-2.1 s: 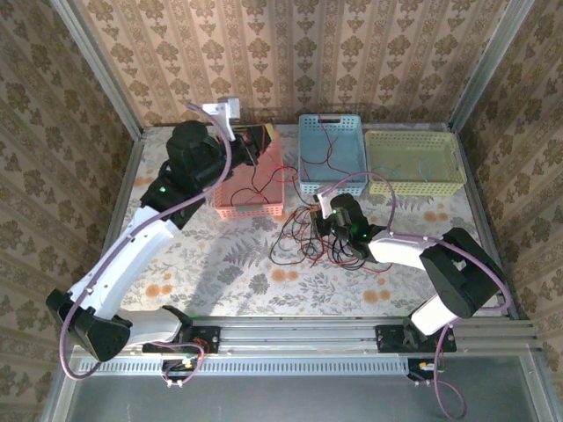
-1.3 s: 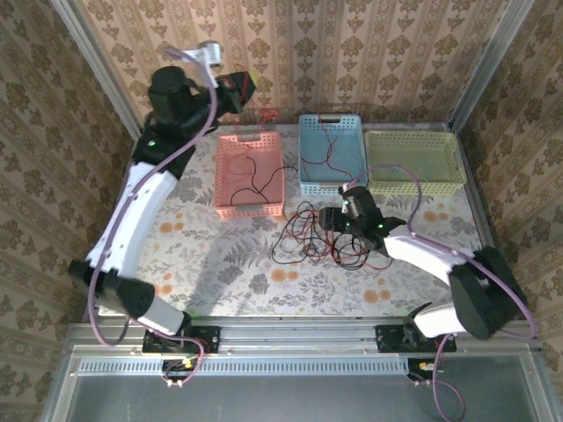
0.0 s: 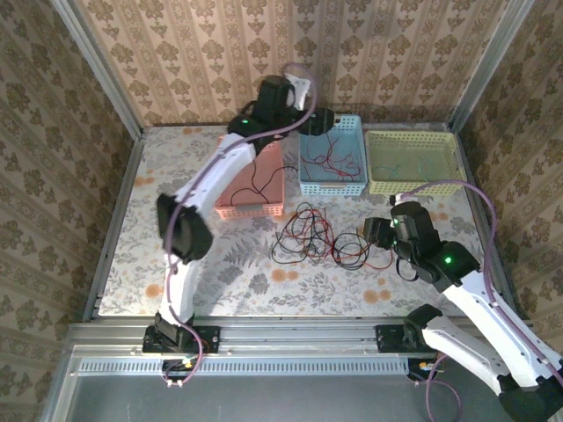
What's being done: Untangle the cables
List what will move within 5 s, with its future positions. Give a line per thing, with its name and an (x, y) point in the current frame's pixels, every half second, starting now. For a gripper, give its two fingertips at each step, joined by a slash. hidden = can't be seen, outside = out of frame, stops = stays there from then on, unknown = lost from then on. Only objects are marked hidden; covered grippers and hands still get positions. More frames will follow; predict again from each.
red cable: (341, 247) (341, 247) (341, 247) (340, 247) (340, 247) (337, 244) (325, 229) (313, 224) (311, 240) (311, 242) (303, 236)
black cable: (306, 229) (306, 229) (306, 229) (304, 226) (304, 226) (304, 223) (301, 216) (300, 220) (303, 239) stops
black cable: (296, 247) (296, 247) (296, 247) (296, 245) (296, 245) (296, 244) (298, 242) (301, 246) (304, 258) stops
robot's left gripper: (309, 113)/(332, 118) (265, 207)/(286, 214) (252, 241)/(276, 245) (252, 237)/(276, 241) (249, 235)/(273, 239) (246, 237)/(271, 240) (253, 234)/(278, 239) (284, 234)/(284, 234) (280, 230)/(284, 232) (265, 236)/(279, 237) (253, 232)/(268, 231)
robot's right gripper: (371, 221)/(392, 223) (335, 234)/(346, 233) (311, 239)/(324, 240) (306, 230)/(321, 232) (302, 231)/(317, 233) (311, 235)/(311, 235) (312, 212)/(312, 212) (314, 222)/(317, 222) (316, 224)/(325, 223) (303, 239)/(312, 236) (299, 231)/(299, 231)

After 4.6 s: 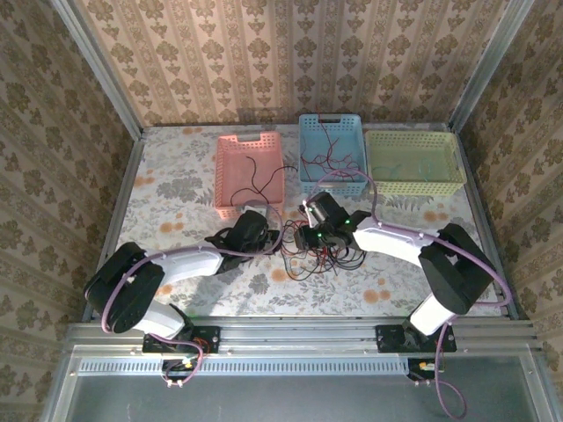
red cable: (311, 243) (302, 234) (301, 201) (302, 169) (308, 149) (315, 144) (331, 133) (339, 133) (331, 162) stops
red cable: (306, 244) (304, 242) (297, 236) (290, 231) (289, 228) (299, 242) stops
black cable: (303, 241) (299, 241) (295, 240) (291, 239) (290, 237) (300, 244) stops
thin black cable: (313, 247) (309, 243) (303, 235) (299, 227) (308, 219) (317, 233) stops
robot's left gripper: (263, 235)/(278, 236) (251, 230)/(267, 229) (262, 227)/(279, 227) (257, 209)/(282, 213) (273, 191)/(300, 204) (313, 177)/(326, 186) (269, 204)/(292, 217) (239, 227)/(263, 235) (244, 233)/(270, 240) (258, 235)/(280, 240) (268, 243)/(282, 246)
robot's right gripper: (300, 238)/(310, 235) (295, 222)/(296, 222) (296, 157)/(297, 157) (295, 128)/(296, 128) (301, 101)/(302, 101) (301, 106)/(302, 106) (328, 75)/(329, 75) (328, 90)/(329, 90) (324, 142)/(338, 142) (320, 234)/(333, 231) (321, 249)/(333, 246)

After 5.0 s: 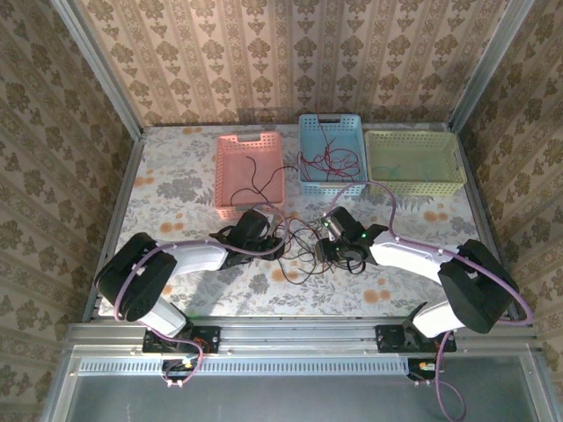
black cable: (302, 244) (305, 237) (312, 206) (313, 204) (314, 211) (318, 213) (324, 207) (327, 201) (298, 215) (293, 221) (288, 208)
thin black cable: (318, 236) (316, 226) (317, 213) (317, 218) (318, 220) (319, 221) (320, 217) (309, 214) (305, 219) (309, 225) (325, 222)
robot's left gripper: (268, 243)/(281, 246) (270, 236)/(271, 236) (260, 216)/(281, 224) (279, 190)/(302, 201) (304, 188)/(313, 190) (309, 205)/(318, 208) (309, 211)/(310, 211) (292, 212)/(292, 212) (278, 211)/(278, 211) stops
robot's right gripper: (322, 250)/(334, 247) (332, 225)/(333, 224) (339, 186)/(340, 185) (331, 189)/(332, 189) (328, 200)/(329, 200) (337, 200)/(337, 200) (349, 196)/(350, 196) (378, 189)/(379, 189) (357, 197)/(373, 193) (307, 209)/(321, 206) (288, 213)/(296, 215)

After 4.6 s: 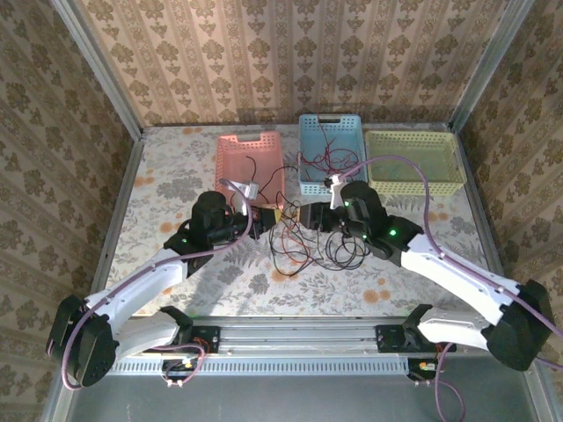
red cable: (293, 238) (299, 235) (305, 233) (304, 226) (298, 224) stops
black cable: (293, 222) (286, 204) (280, 187) (274, 149) (235, 137) (246, 168) (251, 180) stops
thin black cable: (310, 226) (329, 220) (349, 215) (359, 218) (358, 222) (356, 223) (351, 225) (345, 228) (332, 223) (300, 200) (273, 167)
robot's left gripper: (279, 212)/(280, 212) (279, 212)/(279, 212) (268, 202)/(268, 203) (257, 137)/(257, 137) (231, 100)/(232, 100) (236, 152)/(250, 152) (301, 193)/(321, 211) (331, 244)/(337, 252) (311, 224)/(312, 225) (292, 200)/(292, 200) (265, 160)/(266, 160)
robot's right gripper: (301, 209)/(314, 208) (289, 212)/(291, 213) (329, 200)/(329, 200) (368, 214)/(369, 214) (366, 218)/(366, 218) (363, 220)/(363, 220) (356, 224)/(357, 224) (353, 225)/(354, 225) (355, 224)/(356, 224) (353, 225)/(361, 228) (359, 229)/(369, 233)

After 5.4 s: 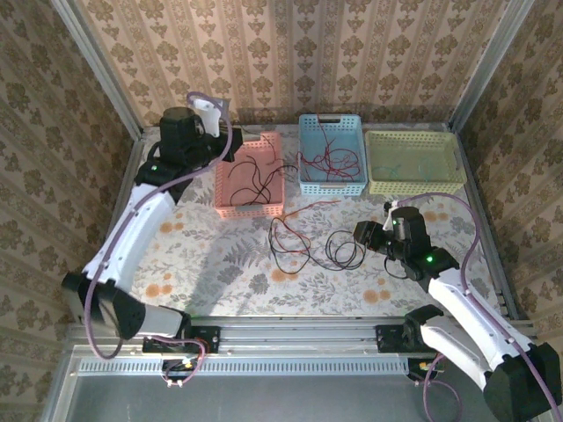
red cable: (298, 224) (298, 224) (298, 224) (298, 225) (299, 226) (306, 203) (303, 146) (322, 141) (330, 157) stops
thin black cable: (261, 144) (244, 168) stops
robot's left gripper: (242, 131)/(243, 132) (238, 143)/(260, 143) (238, 182)/(267, 188) (220, 235)/(248, 231) (221, 233)/(248, 229) (220, 231)/(247, 226) (224, 226)/(252, 223) (226, 229)/(253, 226) (223, 232)/(250, 228) (236, 238)/(265, 238) (262, 234)/(263, 234)
robot's right gripper: (358, 227)/(368, 231) (356, 227)/(367, 231) (322, 235)/(333, 235) (305, 242)/(317, 241) (307, 244)/(307, 244) (315, 186)/(316, 186) (333, 151)/(334, 150) (332, 136)/(332, 136) (335, 162)/(347, 161) (336, 215)/(352, 213) (344, 230)/(360, 230)

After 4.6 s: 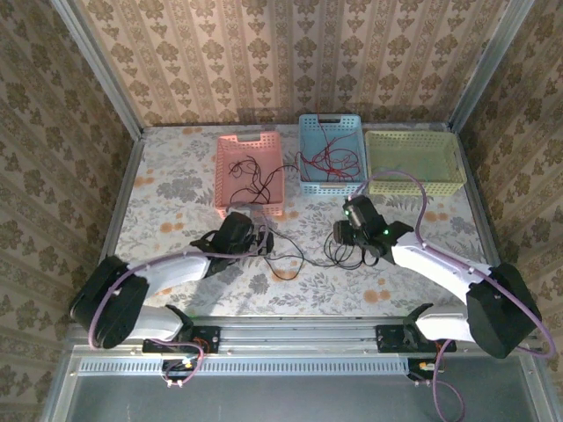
black cable: (290, 254) (290, 245) (282, 215) (264, 186) (252, 177) (250, 181) stops
coiled black cable: (345, 249) (345, 249) (345, 249) (345, 249) (345, 249) (345, 249) (345, 249) (343, 245) (341, 241) (336, 227) (322, 240)
robot's left gripper: (239, 237)/(267, 237) (262, 234)/(263, 234) (247, 175)/(248, 175) (218, 139)/(219, 139) (218, 142)/(218, 142) (219, 153)/(244, 155) (271, 224)/(292, 230) (269, 227)/(291, 232) (266, 228)/(288, 234) (265, 228)/(287, 233) (267, 220)/(292, 226)
robot's right gripper: (340, 227)/(356, 226) (345, 230)/(361, 229) (352, 217)/(369, 218) (377, 211)/(396, 215) (367, 226)/(386, 230) (361, 238)/(379, 242) (360, 246)/(369, 248) (351, 240)/(358, 242) (354, 240)/(354, 240) (352, 220)/(352, 220) (337, 222)/(348, 222)

